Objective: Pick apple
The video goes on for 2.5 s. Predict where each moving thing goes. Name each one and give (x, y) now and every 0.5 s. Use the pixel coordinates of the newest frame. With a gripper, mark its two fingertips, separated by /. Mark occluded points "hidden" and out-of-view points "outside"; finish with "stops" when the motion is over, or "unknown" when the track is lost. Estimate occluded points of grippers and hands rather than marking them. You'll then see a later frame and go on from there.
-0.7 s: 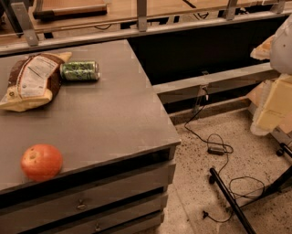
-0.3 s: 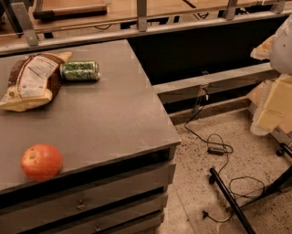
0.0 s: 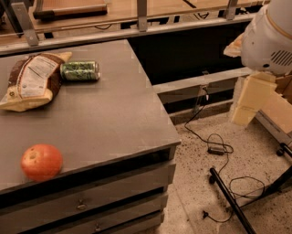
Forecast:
robot gripper with yellow fingers: (236, 124)/(225, 53) (175, 128)/(161, 58) (123, 147)/(102, 79) (82, 169)/(55, 105) (60, 179)/(37, 129) (47, 182)/(29, 145)

